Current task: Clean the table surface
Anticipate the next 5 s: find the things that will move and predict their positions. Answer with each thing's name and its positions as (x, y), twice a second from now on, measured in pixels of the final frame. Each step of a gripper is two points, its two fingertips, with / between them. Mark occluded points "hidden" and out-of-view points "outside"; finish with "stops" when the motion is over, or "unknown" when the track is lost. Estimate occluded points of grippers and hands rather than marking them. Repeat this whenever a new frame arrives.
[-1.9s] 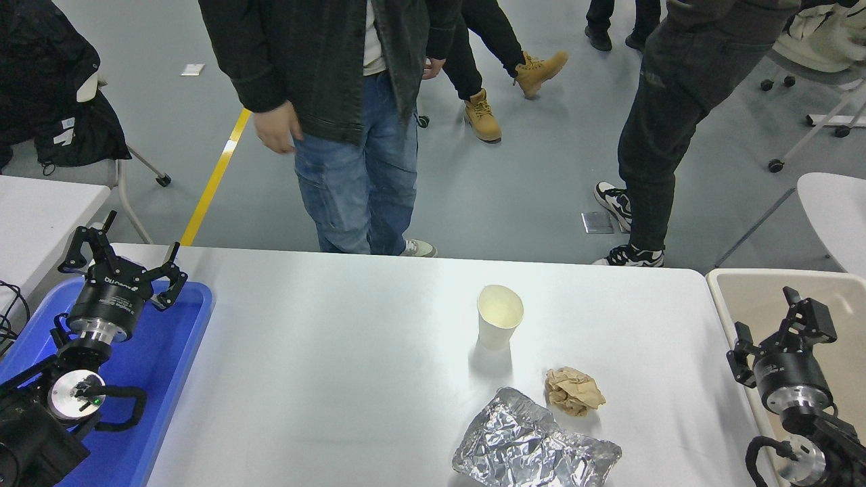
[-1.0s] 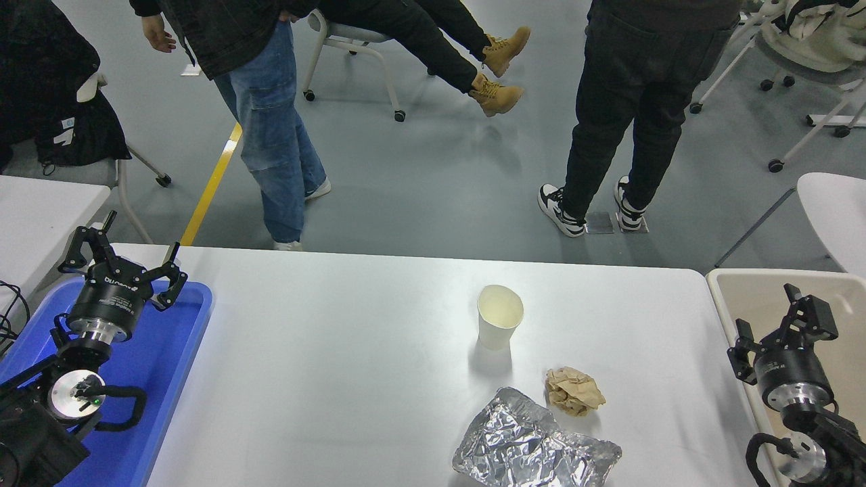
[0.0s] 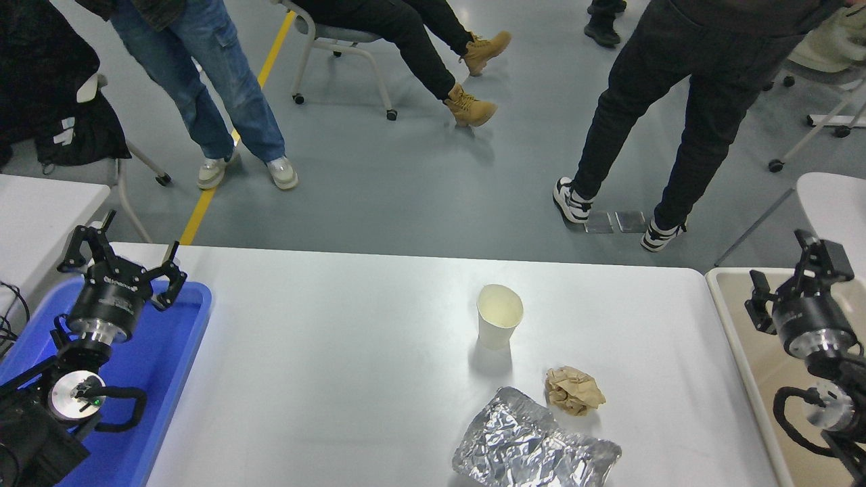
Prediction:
white paper cup: (499, 317) (499, 317) (499, 317) (499, 317) (499, 317) (499, 317) (499, 317) (499, 317) (506, 314) (504, 316) (509, 293)
robot's right gripper: (800, 224)/(759, 262) (714, 185)/(720, 228) (626, 217)/(663, 229) (525, 269)/(565, 250) (514, 294)/(553, 272) (514, 305)/(553, 284) (492, 303)/(531, 283) (503, 314)/(534, 297) (521, 309)/(521, 309) (513, 312)/(513, 312) (515, 290)/(515, 290)

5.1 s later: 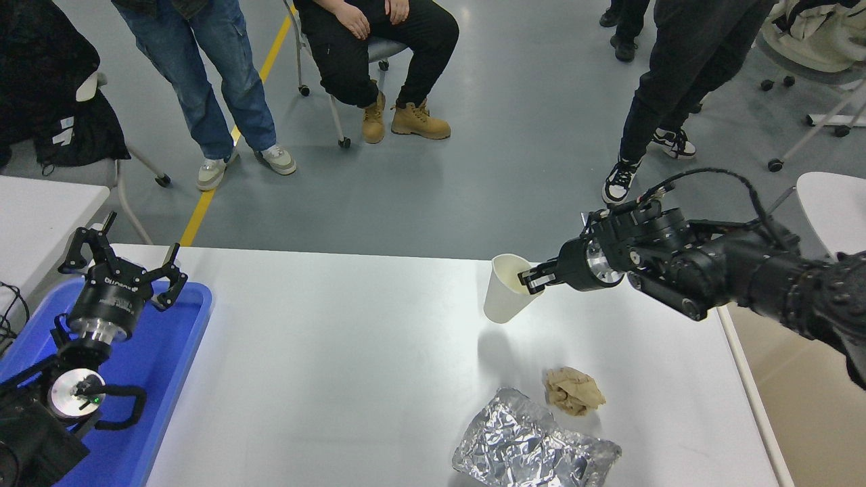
white paper cup: (510, 287) (548, 217) (576, 186) (732, 199) (830, 242) hidden hidden (829, 396) (820, 390) hidden hidden
robot's right gripper: (518, 281)/(518, 281) (554, 216)/(554, 216) (585, 181)/(585, 181) (742, 190)/(742, 190) outside outside outside (850, 407)/(850, 407) (837, 403)/(837, 403) (822, 371)/outside (841, 312)/outside

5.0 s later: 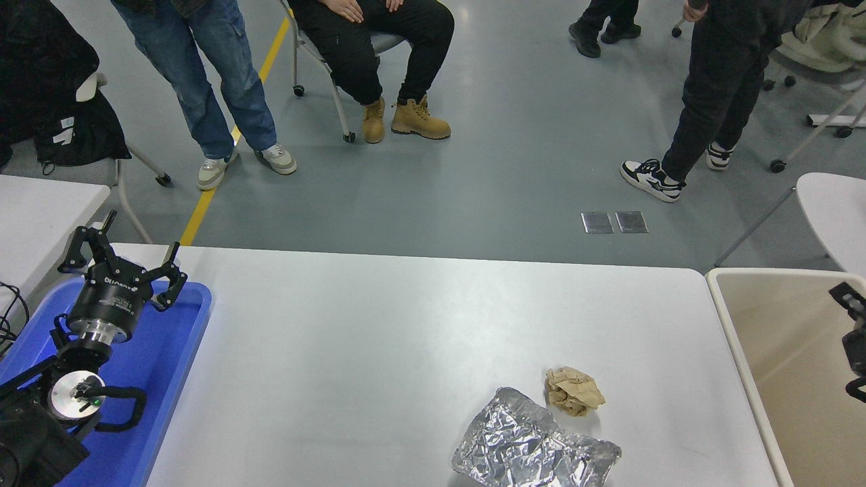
robot's right gripper: (842, 310)/outside outside outside outside/(841, 117) (822, 98)/(781, 152) (788, 177)/(743, 219) (772, 231)/(726, 266) (772, 235)/(727, 271) (799, 217)/(760, 257) (759, 170)/(753, 216) (693, 165)/(724, 192)

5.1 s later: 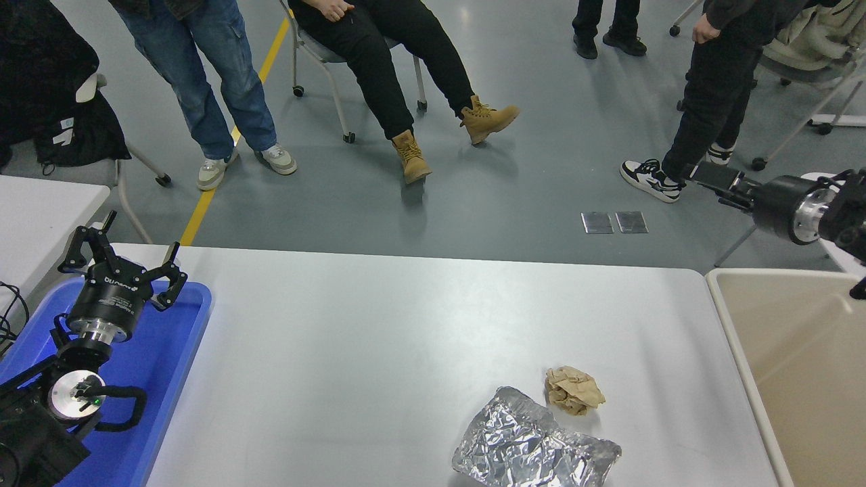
robot's right gripper: (684, 169)/(718, 192) (611, 218)/(652, 218) (558, 317)/(593, 296) (566, 383)/(596, 352) (552, 417)/(580, 383) (515, 422)/(543, 389) (517, 438)/(545, 407) (520, 441)/(546, 414) (532, 444)/(559, 419) (549, 439)/(555, 433) (552, 438)/(552, 438)

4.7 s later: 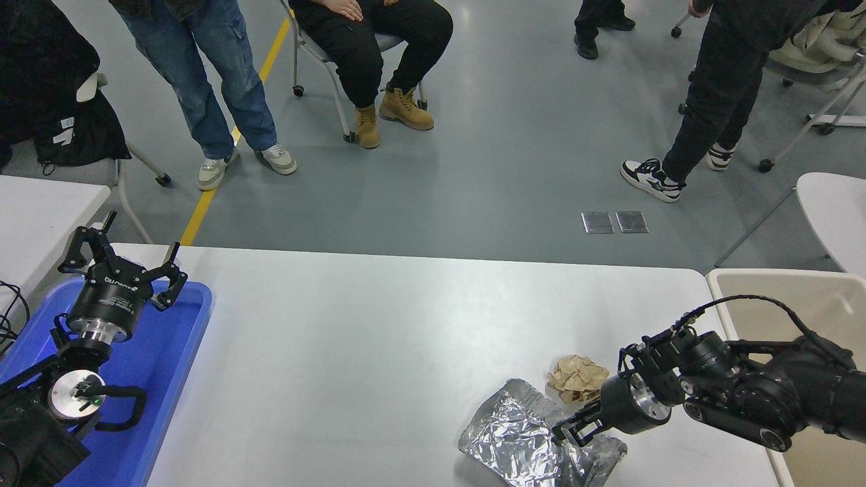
crumpled aluminum foil tray: (539, 441) (533, 434) (547, 404) (578, 366) (597, 331) (630, 277) (696, 239) (793, 232) (858, 248) (865, 288) (860, 320)
robot's right gripper: (554, 437)/(554, 437) (550, 438)/(550, 438) (557, 413)/(557, 413) (594, 368)/(594, 368) (612, 332)/(612, 332) (633, 281)/(633, 281) (709, 255)/(709, 255) (809, 252)/(809, 252) outside outside outside

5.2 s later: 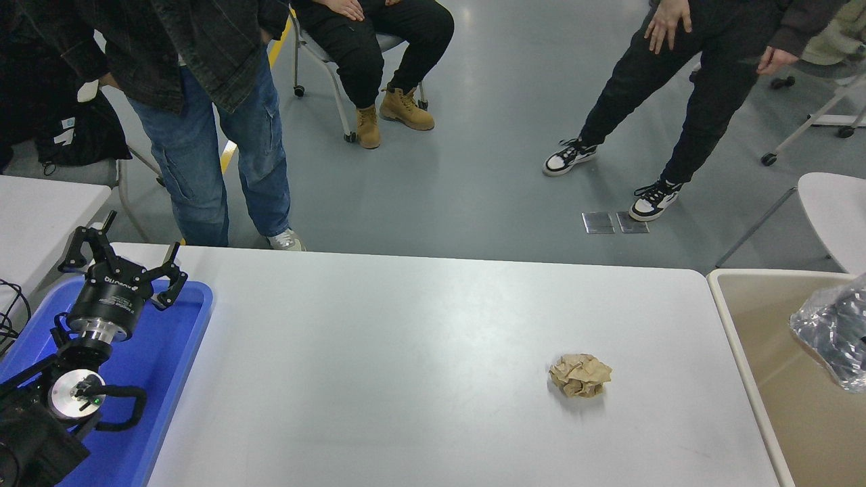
crumpled aluminum foil tray: (857, 331) (839, 360) (823, 373) (773, 415) hidden hidden hidden hidden hidden hidden hidden
robot's right gripper: outside (862, 394)/(862, 394) (845, 407)/(845, 407) (839, 383)/outside (831, 340)/(854, 392) (845, 212)/(840, 265) (829, 115)/(804, 173) (820, 46)/(772, 107) (760, 93)/(710, 142) (747, 148)/(697, 188) (707, 167)/(676, 212)

